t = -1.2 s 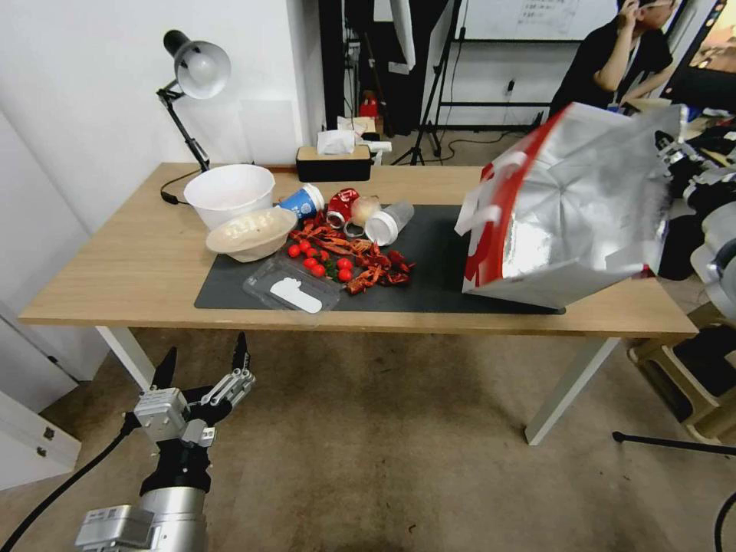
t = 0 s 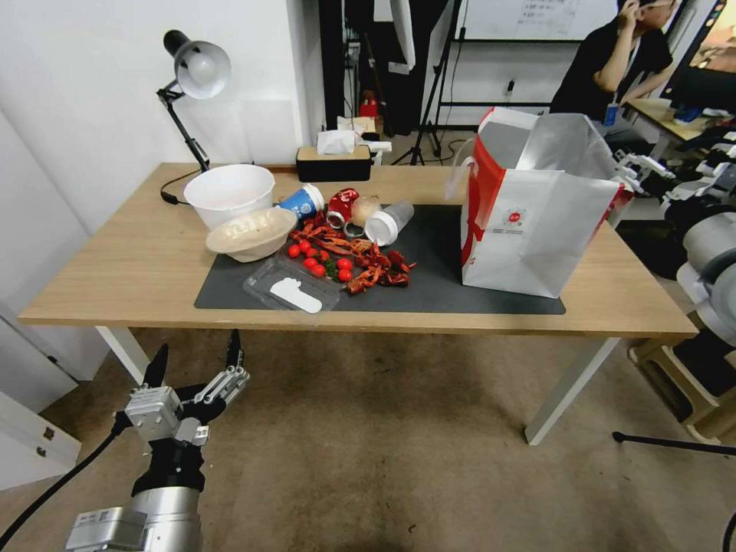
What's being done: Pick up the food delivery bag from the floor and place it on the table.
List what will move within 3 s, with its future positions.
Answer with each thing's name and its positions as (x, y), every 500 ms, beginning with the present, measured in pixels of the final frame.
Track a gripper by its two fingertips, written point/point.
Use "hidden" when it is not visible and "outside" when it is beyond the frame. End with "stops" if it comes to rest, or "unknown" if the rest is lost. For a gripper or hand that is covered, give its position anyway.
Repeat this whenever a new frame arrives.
robot's right gripper: (662, 166)/(616, 142) (653, 163)/(602, 145) (647, 160)/(590, 149) (624, 235)/(549, 239) (556, 316)/(491, 319) (543, 343)/(479, 343) (545, 344)/(481, 344)

